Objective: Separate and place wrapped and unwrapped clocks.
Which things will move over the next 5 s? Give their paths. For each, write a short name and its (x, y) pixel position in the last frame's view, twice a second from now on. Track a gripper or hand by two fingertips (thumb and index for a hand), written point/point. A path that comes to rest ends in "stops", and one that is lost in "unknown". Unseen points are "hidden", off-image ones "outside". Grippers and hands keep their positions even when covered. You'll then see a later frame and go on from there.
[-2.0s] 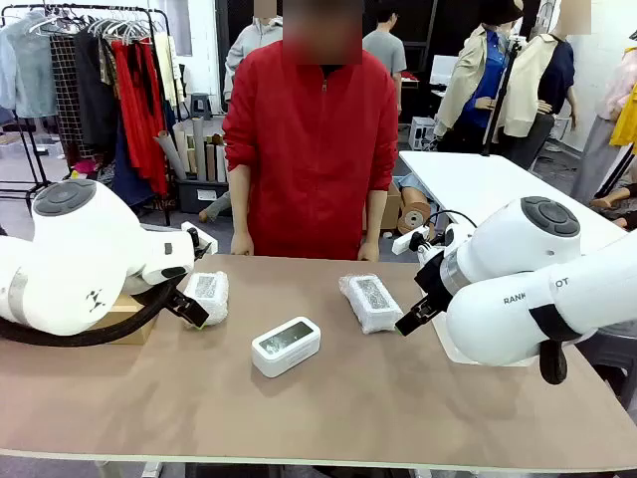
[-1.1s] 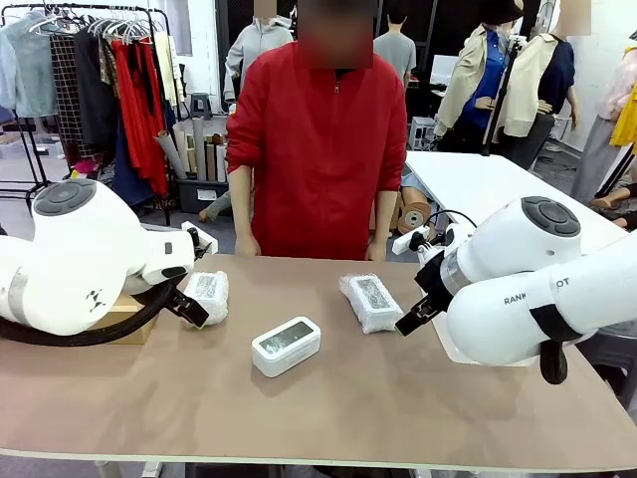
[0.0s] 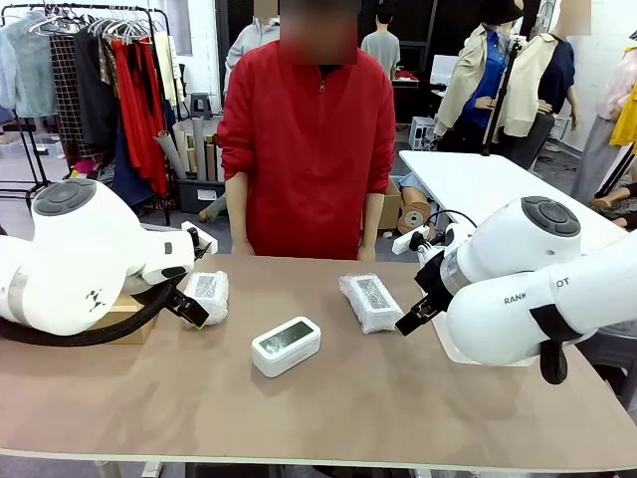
hand on the left: (252, 258)/(245, 264) (255, 255)/(247, 260) (260, 253)/(253, 259) (259, 255)/(251, 261) (252, 258)/(244, 265) (240, 259)/(232, 266) (246, 259)/(238, 266) stops
robot's left gripper: (201, 324)/(169, 302) (201, 324)/(169, 302) (201, 324)/(169, 302) (201, 326)/(170, 303) (226, 319)/(198, 295) (209, 293)/(192, 269) (204, 290)/(189, 264) (205, 279)/(197, 250) (181, 252)/(182, 224) (170, 236)/(169, 209) (170, 238)/(171, 212)
robot's right gripper: (431, 309)/(401, 332) (431, 309)/(401, 332) (431, 309)/(401, 332) (426, 310)/(395, 332) (404, 309)/(375, 332) (405, 283)/(386, 308) (415, 276)/(397, 299) (415, 260)/(399, 283) (434, 221)/(437, 244) (453, 213)/(455, 235) (454, 215)/(458, 237)

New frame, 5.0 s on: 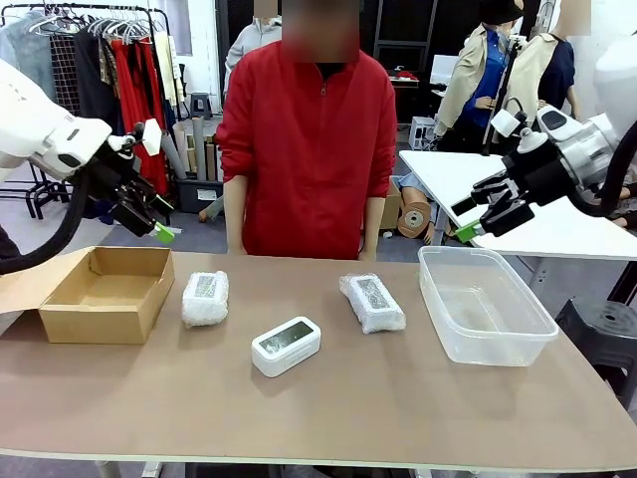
hand on the left: (246, 258)/(238, 265) (245, 258)/(237, 265) (246, 258)/(238, 265) (247, 258)/(239, 265) (250, 257)/(243, 263) (253, 246)/(245, 249) (231, 217)/(224, 215) (226, 235)/(208, 252) (227, 236)/(210, 253) (227, 233)/(211, 252) (229, 230)/(214, 249)
hand on the right: (358, 265)/(365, 273) (358, 265)/(365, 273) (358, 265)/(365, 273) (358, 265)/(365, 272) (360, 264)/(367, 271) (368, 263)/(375, 270) (376, 263)/(383, 270) (380, 262)/(386, 269) (379, 261)/(385, 268) (372, 262)/(379, 269) (368, 263)/(375, 270)
robot's left gripper: (170, 238)/(171, 212) (151, 220)/(159, 197) (144, 195)/(153, 175) (146, 191)/(156, 171) (144, 195)/(157, 176) (144, 196)/(157, 178) (144, 196)/(157, 178) (144, 196)/(157, 178) (144, 196)/(157, 178) (143, 199)/(157, 180) (146, 207)/(151, 191)
robot's right gripper: (454, 215)/(458, 237) (469, 191)/(483, 215) (483, 169)/(499, 191) stops

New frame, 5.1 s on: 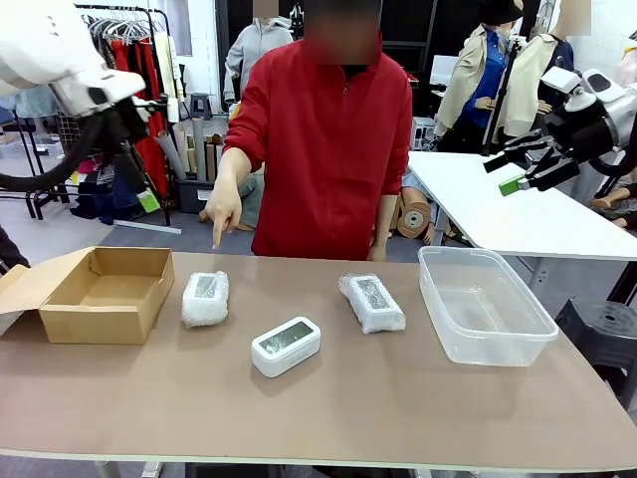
hand on the left: (230, 230)/(215, 249) (231, 228)/(217, 246) (230, 226)/(215, 243) (229, 223)/(214, 240) (231, 223)/(216, 240) (232, 224)/(218, 241) (242, 225)/(229, 243) (241, 227)/(228, 244) (241, 228)/(227, 246) stops
robot's left gripper: (152, 209)/(153, 193) (181, 225)/(161, 210) (185, 227)/(164, 212) (182, 231)/(157, 217) (212, 253)/(173, 246) (229, 266)/(189, 262) (229, 279)/(190, 275) (225, 286)/(185, 282) (226, 285)/(186, 282) (227, 288)/(187, 284) (227, 293)/(187, 289)

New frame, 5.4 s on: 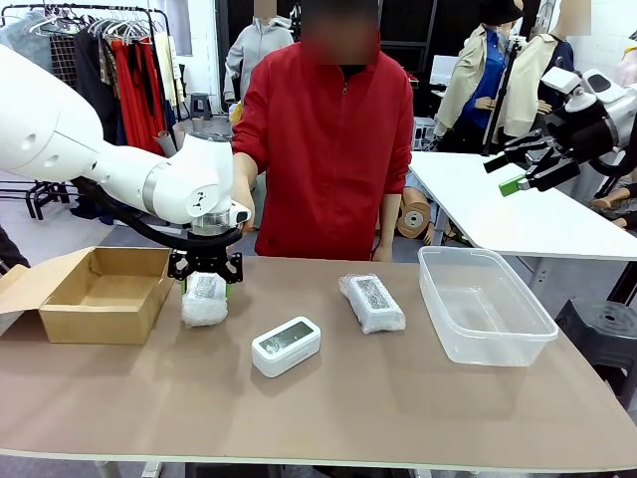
bubble-wrapped white clock: (205, 298) (205, 298) (206, 300) (206, 300) (203, 289) (197, 250) (191, 212) (188, 192) (189, 185) (189, 177) (189, 177)
hand on the left: (247, 231)/(234, 247) (248, 230)/(236, 243) (256, 226)/(244, 235) (254, 242)/(245, 245) (262, 249)/(255, 245) outside outside outside outside outside outside
robot's left gripper: (227, 295)/(187, 292) (223, 300)/(183, 297) (225, 307)/(185, 304) (222, 309)/(188, 307) (220, 303)/(186, 300) (214, 263)/(178, 260) (210, 219)/(173, 215) (206, 195)/(169, 189) (208, 184)/(171, 178) stops

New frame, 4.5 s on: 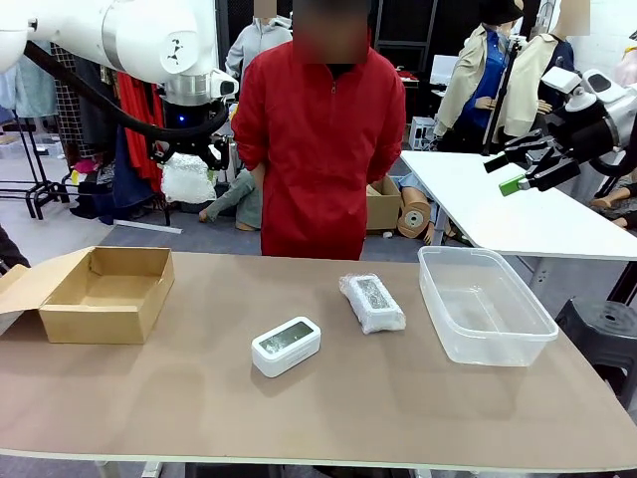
bubble-wrapped white clock: (189, 177) (189, 177) (189, 177) (186, 173) (174, 172) (169, 178) (170, 179) (160, 187) (129, 216) (117, 232) (105, 248)
robot's left gripper: (209, 185)/(172, 179) (209, 185)/(172, 179) (209, 185)/(172, 179) (207, 186)/(170, 180) (193, 175)/(154, 169) (189, 185)/(151, 180) (191, 186)/(153, 181) (189, 188)/(151, 183) (149, 224)/(110, 218) (122, 255)/(85, 244) (118, 263)/(80, 252)

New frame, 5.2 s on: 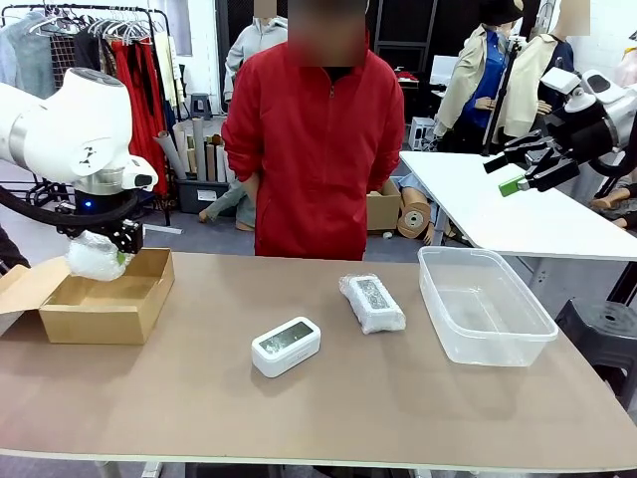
bubble-wrapped white clock: (101, 254) (98, 257) (89, 266) (79, 276) (80, 279) (85, 278) (99, 275) (105, 274) (105, 277) (104, 282) (102, 283)
robot's left gripper: (118, 263)/(81, 252) (114, 267)/(78, 254) (103, 279)/(67, 266) (93, 289)/(58, 275) (90, 296)/(55, 284) (100, 290)/(65, 278) (115, 286)/(81, 276) (122, 286)/(88, 276) (121, 291)/(87, 281) stops

